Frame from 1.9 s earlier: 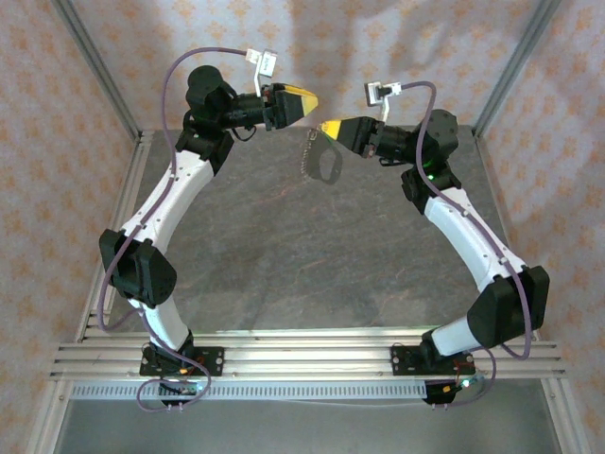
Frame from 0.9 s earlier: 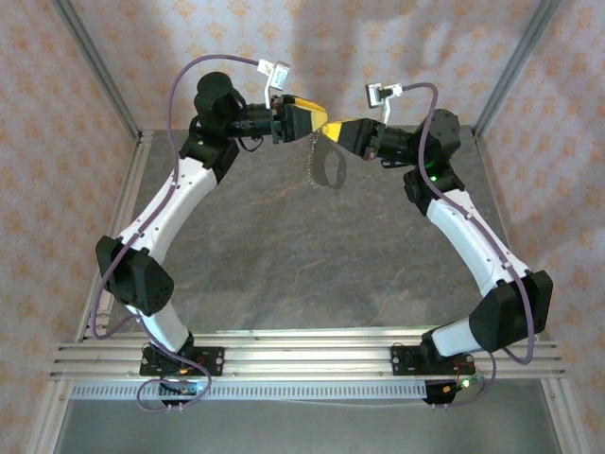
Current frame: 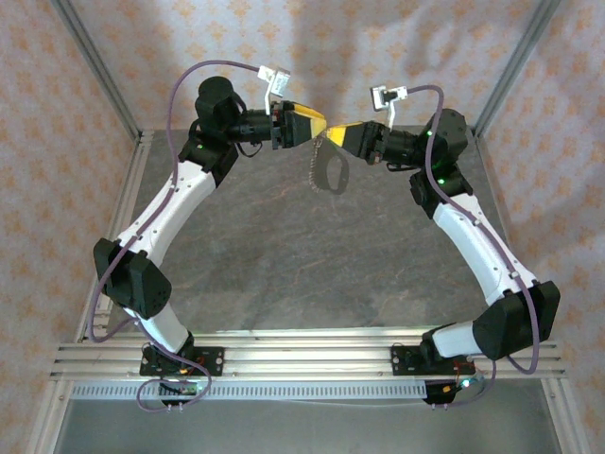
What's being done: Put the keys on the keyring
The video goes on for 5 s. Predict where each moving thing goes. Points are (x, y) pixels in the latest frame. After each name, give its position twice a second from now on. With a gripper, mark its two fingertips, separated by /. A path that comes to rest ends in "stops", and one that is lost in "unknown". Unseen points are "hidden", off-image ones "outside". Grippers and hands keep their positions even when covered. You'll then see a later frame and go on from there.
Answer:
robot's left gripper: (323, 117)/(324, 123) (314, 110)/(317, 117) (315, 129)/(319, 137) (316, 126)/(319, 135) (323, 126)/(328, 137) (321, 124)/(328, 135) (327, 125)/(333, 136) (329, 128)/(335, 138) (332, 131)/(335, 136) (332, 130)/(335, 135) (326, 126)/(332, 134)

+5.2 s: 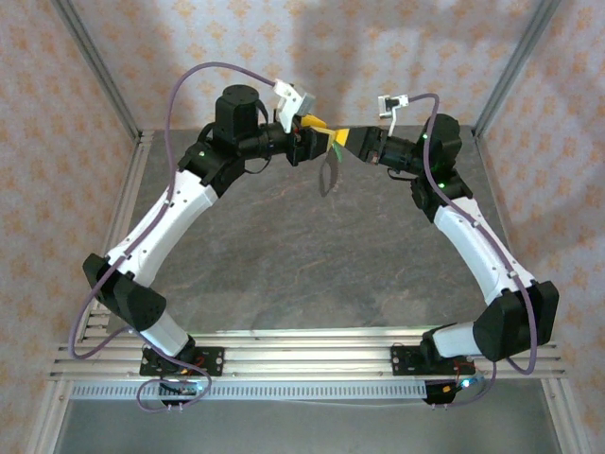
key with green tag: (337, 151) (337, 155) (338, 157) (340, 157) (341, 155) (342, 154) (339, 156) (336, 156) (332, 155) (339, 160) (345, 164)
robot's left gripper: (324, 124)/(333, 133) (306, 125)/(318, 132) (305, 133)/(317, 138) (299, 166)/(311, 166) (312, 177)/(323, 181) (331, 186)/(344, 188) (309, 161)/(322, 161) (308, 172)/(322, 176) (309, 182)/(327, 187) (280, 157)/(299, 154) (299, 166)/(317, 175)
robot's right gripper: (335, 135)/(335, 135) (338, 140)/(338, 140) (339, 143)/(339, 143) (340, 142)/(340, 142) (342, 139)/(342, 139) (342, 140)/(342, 140) (342, 140)/(342, 140) (342, 140)/(342, 140) (335, 139)/(335, 139) (342, 145)/(342, 145) (346, 150)/(346, 150)

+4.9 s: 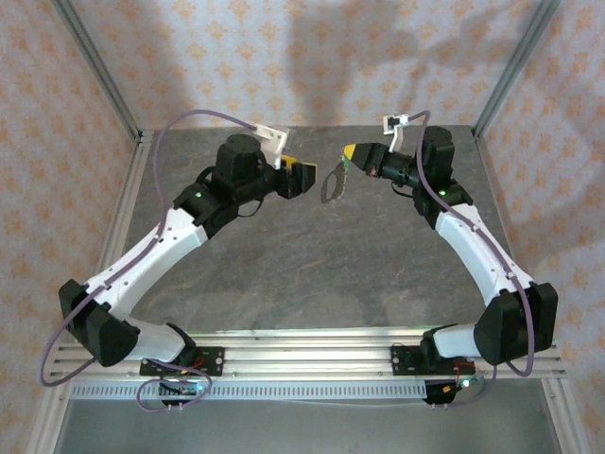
metal keyring plate with small rings: (334, 183) (328, 182) (338, 181) (331, 182) (331, 184) (329, 178) (325, 161) (333, 161) (339, 168) (340, 171) (341, 175)
key with green tag: (345, 164) (344, 166) (346, 167) (344, 166) (345, 166) (339, 162) (331, 156) (340, 163) (344, 169) (345, 172) (346, 175)
robot's left gripper: (296, 160)/(315, 167) (317, 154)/(333, 167) (325, 167)/(338, 180) (331, 168)/(340, 180) (336, 173)/(342, 181) (334, 171)/(334, 171) (326, 152)/(326, 152) (336, 157)/(336, 157) (340, 160)/(340, 160) (341, 166)/(342, 166) (343, 167)/(343, 167)
robot's right gripper: (346, 150)/(346, 150) (345, 151)/(345, 151) (345, 152)/(345, 152) (345, 152)/(345, 152) (345, 152)/(345, 152) (347, 154)/(347, 154) (353, 168)/(359, 169) (363, 150)/(368, 151) (363, 173)/(366, 171) (358, 169)/(360, 166) (349, 164)/(352, 162)

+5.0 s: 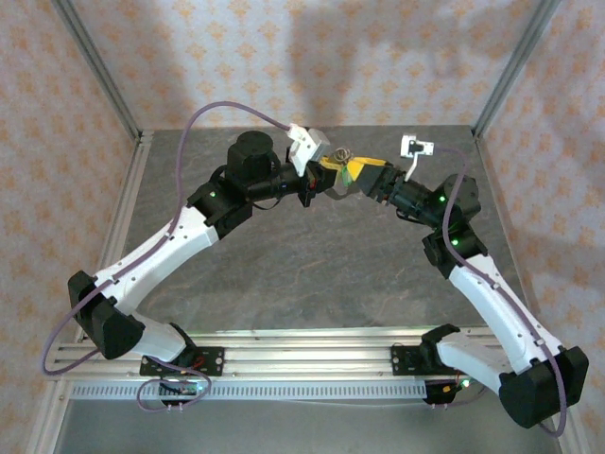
metal keyring plate with small rings: (341, 175) (340, 174) (341, 174) (342, 175) (341, 175) (340, 173) (339, 172) (335, 166) (330, 154) (326, 134) (325, 123)
robot's left gripper: (343, 167)/(343, 167) (342, 166)/(342, 166) (342, 166)/(342, 166) (345, 168)/(345, 168) (344, 168)/(344, 168) (343, 167)/(343, 167) (341, 164)/(341, 164) (331, 157)/(331, 157) (334, 158)/(334, 158) (331, 138)/(331, 138) (327, 122)/(327, 122)
robot's right gripper: (349, 164)/(352, 162) (343, 172)/(345, 171) (343, 173)/(344, 171) (348, 178)/(351, 177) (343, 173)/(346, 171) (347, 172)/(348, 172) (351, 176)/(354, 174) (362, 162)/(369, 161) (379, 157)/(387, 160) (383, 158)/(390, 161) (374, 141)/(376, 140)

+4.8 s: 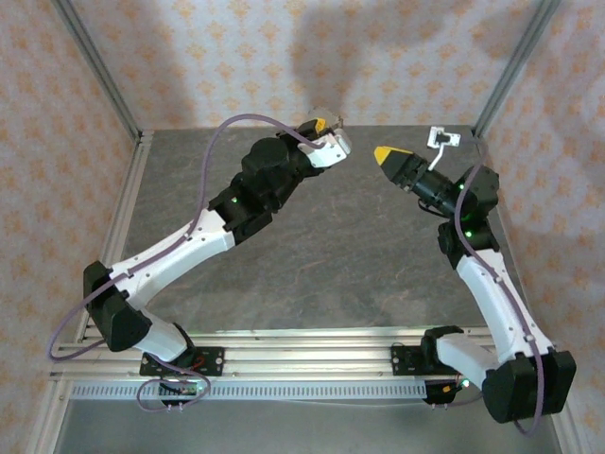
metal keyring plate with small rings: (323, 123) (327, 123) (331, 123) (336, 123) (339, 125) (342, 127) (344, 129) (345, 130) (344, 131) (344, 133) (340, 138)
robot's left gripper: (324, 122)/(324, 122) (331, 126)/(331, 126) (333, 119)/(334, 119) (334, 119)/(334, 119) (336, 121)/(336, 121) (341, 122)/(341, 122) (342, 123)/(342, 124) (343, 125)/(343, 125) (342, 126)/(342, 127) (341, 128)/(342, 128) (337, 129)/(337, 129)
robot's right gripper: (377, 150)/(382, 150) (374, 131)/(374, 129) (353, 140)/(352, 138) (347, 143)/(346, 140) (342, 141)/(342, 139) (343, 146)/(346, 143) (350, 146)/(355, 142) (347, 145)/(352, 141) (348, 145)/(349, 145) (352, 150)/(352, 150) (355, 148)/(355, 148)

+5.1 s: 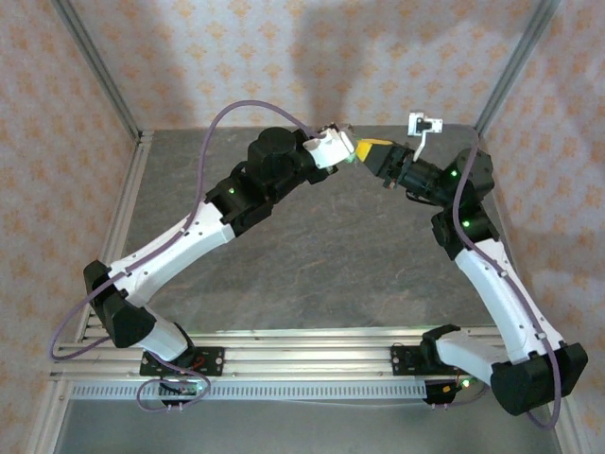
metal keyring plate with small rings: (338, 139) (336, 148) (337, 145) (350, 156) (354, 173) (340, 189) (341, 182) (345, 185) (339, 195) (334, 192) (340, 193)
key with green tag: (352, 155) (356, 124) (352, 129) (349, 143) (348, 156) (348, 162) (348, 163) (348, 165) (348, 166) (349, 169) (350, 172)
robot's left gripper: (336, 131)/(336, 131) (318, 127)/(327, 137) (297, 124)/(310, 134) (283, 100)/(298, 111) (308, 109)/(319, 123) (319, 131)/(327, 144) (328, 143)/(335, 156) (332, 142)/(338, 156) (333, 139)/(339, 153) (336, 149)/(341, 163) (338, 158)/(341, 170)
robot's right gripper: (357, 144)/(357, 144) (364, 114)/(364, 114) (360, 117)/(360, 117) (352, 136)/(352, 136) (350, 152)/(350, 152) (349, 154)/(349, 154) (349, 155)/(349, 155) (349, 157)/(349, 157) (349, 158)/(349, 158) (349, 162)/(349, 162) (349, 163)/(349, 163)

